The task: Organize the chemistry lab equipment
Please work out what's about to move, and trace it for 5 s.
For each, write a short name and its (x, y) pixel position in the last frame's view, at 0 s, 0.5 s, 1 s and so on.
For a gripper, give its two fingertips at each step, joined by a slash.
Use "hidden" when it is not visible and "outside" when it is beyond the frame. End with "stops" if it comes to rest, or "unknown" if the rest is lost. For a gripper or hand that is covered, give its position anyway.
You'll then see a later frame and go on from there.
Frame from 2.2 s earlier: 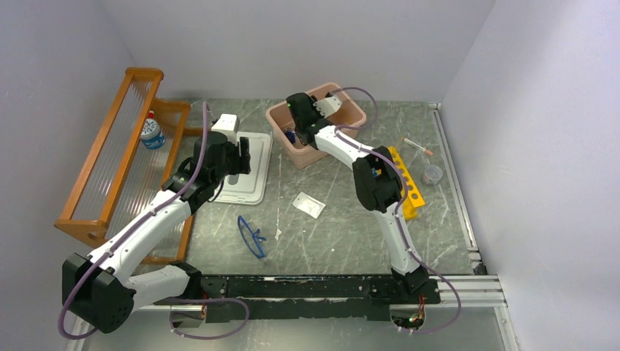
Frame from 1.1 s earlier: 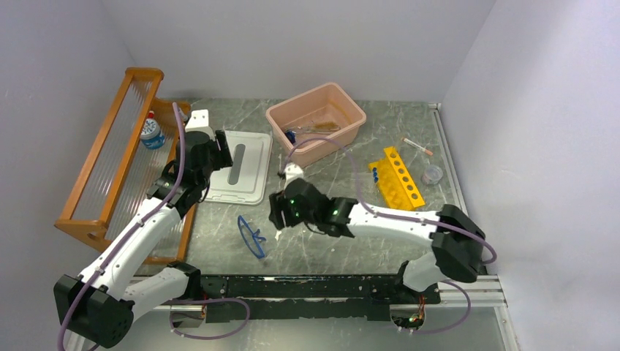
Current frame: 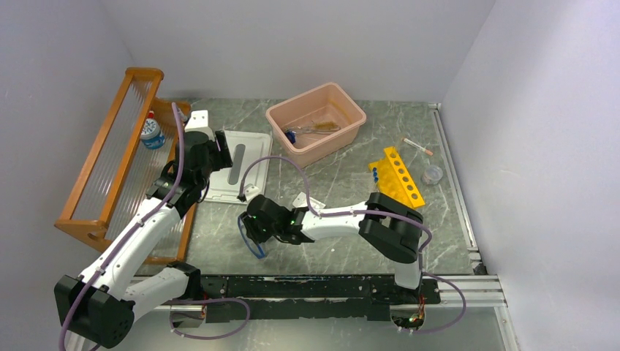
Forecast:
blue safety glasses: (251, 237) (255, 239) (242, 198) (277, 132) (294, 110) (295, 111) (297, 116) stops
robot's left gripper: (206, 151)/(227, 148) (206, 151)/(227, 148) (203, 150)/(224, 147) (199, 149)/(220, 146) (200, 150)/(221, 147) (201, 151)/(222, 148) (203, 152)/(223, 149) (203, 153)/(224, 150) (204, 153)/(224, 150) (222, 152)/(242, 153) (262, 168)/(280, 173)
robot's right gripper: (248, 235)/(252, 231) (252, 235)/(253, 233) (251, 212)/(252, 211) (286, 134)/(287, 134) (302, 114)/(303, 114) (300, 111)/(301, 112) (306, 116)/(306, 117) (306, 118)/(307, 119) (302, 110)/(312, 119) (302, 88)/(319, 95) (328, 170)/(345, 171)

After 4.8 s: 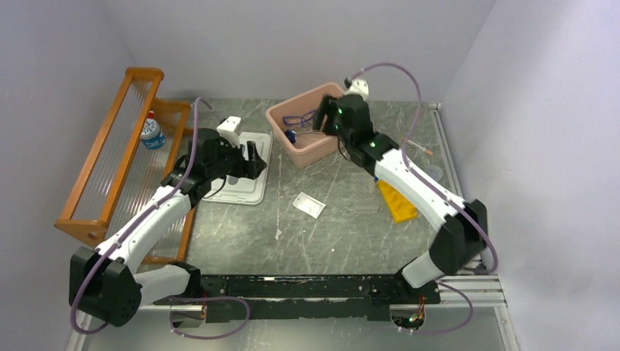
small white packet: (309, 205) (309, 205) (308, 205) (306, 204) (308, 195) (308, 167) (302, 126) (299, 129) (303, 139) stops
robot's left gripper: (245, 159)/(265, 164) (279, 181)/(293, 184) (293, 197)/(303, 197) (295, 200)/(299, 200) (295, 199)/(297, 200) (281, 178)/(292, 178) (249, 153)/(271, 155) (243, 160)/(264, 163) (243, 162)/(264, 164) (258, 176)/(270, 177) (257, 180)/(269, 181)
robot's right gripper: (315, 117)/(333, 120) (328, 194)/(341, 198) (320, 201)/(330, 205) (308, 202)/(317, 206) (309, 201)/(310, 201) (315, 175)/(315, 175) (309, 110)/(309, 110) (300, 128)/(300, 128) (298, 121)/(310, 121) (314, 117)/(326, 118) (318, 146)/(328, 146)

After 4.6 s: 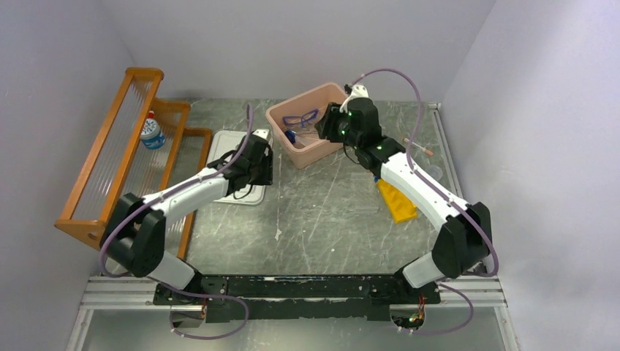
white bin lid: (237, 167) (242, 175) (246, 183) (251, 193) (255, 203) (254, 203) (258, 206) (263, 209) (274, 211) (273, 210) (273, 204)
robot's left gripper: (261, 176)/(272, 177) (258, 181)/(268, 182) (263, 187)/(267, 187) (277, 218)/(280, 218) (271, 214)/(284, 213) (228, 172)/(247, 169) (215, 174)/(235, 171) (223, 195)/(244, 191) (230, 210)/(252, 206) (232, 220)/(253, 214) (254, 218)/(263, 213)
robot's right gripper: (316, 125)/(327, 126) (318, 147)/(328, 148) (322, 147)/(332, 147) (332, 168)/(341, 169) (314, 203)/(325, 203) (278, 208)/(290, 207) (282, 205)/(287, 205) (292, 206)/(297, 206) (303, 206)/(307, 205) (299, 205)/(303, 204) (299, 203)/(302, 203)

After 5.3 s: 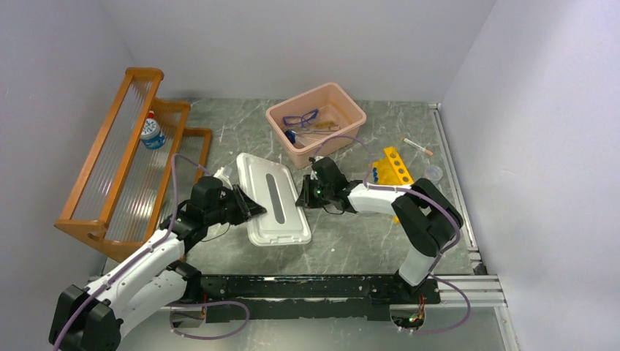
white bin lid: (273, 200) (257, 177) (276, 144) (308, 118) (306, 111) (309, 113) (313, 96) (317, 105) (318, 112) stops
robot's left gripper: (262, 211)/(264, 209) (250, 192)/(253, 191) (262, 161)/(265, 163) (289, 133)/(291, 135) (278, 121)/(279, 123) (269, 111)/(276, 118) (235, 98)/(254, 99) (240, 122)/(255, 117) (250, 126)/(263, 120) (267, 130)/(280, 124) (271, 135)/(285, 129)
robot's right gripper: (297, 204)/(300, 204) (287, 188)/(300, 185) (308, 122)/(323, 115) (345, 98)/(349, 95) (347, 100)/(346, 97) (347, 97)/(346, 97) (349, 81)/(349, 82) (350, 97)/(350, 99) (350, 99)/(351, 102) (345, 101)/(345, 104) (348, 102)/(350, 110)

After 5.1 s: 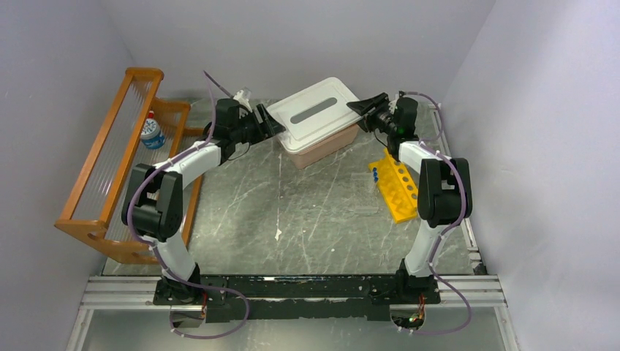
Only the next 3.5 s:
robot's left gripper: (272, 135)/(286, 130) (274, 136)/(288, 131) (277, 136)/(288, 132) (278, 137)/(290, 134) (277, 142)/(288, 139) (272, 136)/(283, 134) (242, 115)/(267, 117) (210, 152)/(238, 156)
robot's right gripper: (348, 104)/(351, 113) (362, 97)/(371, 108) (356, 102)/(370, 109) (362, 113)/(372, 117) (360, 114)/(372, 118) (360, 107)/(375, 113) (351, 112)/(380, 119) (378, 165)/(406, 177)

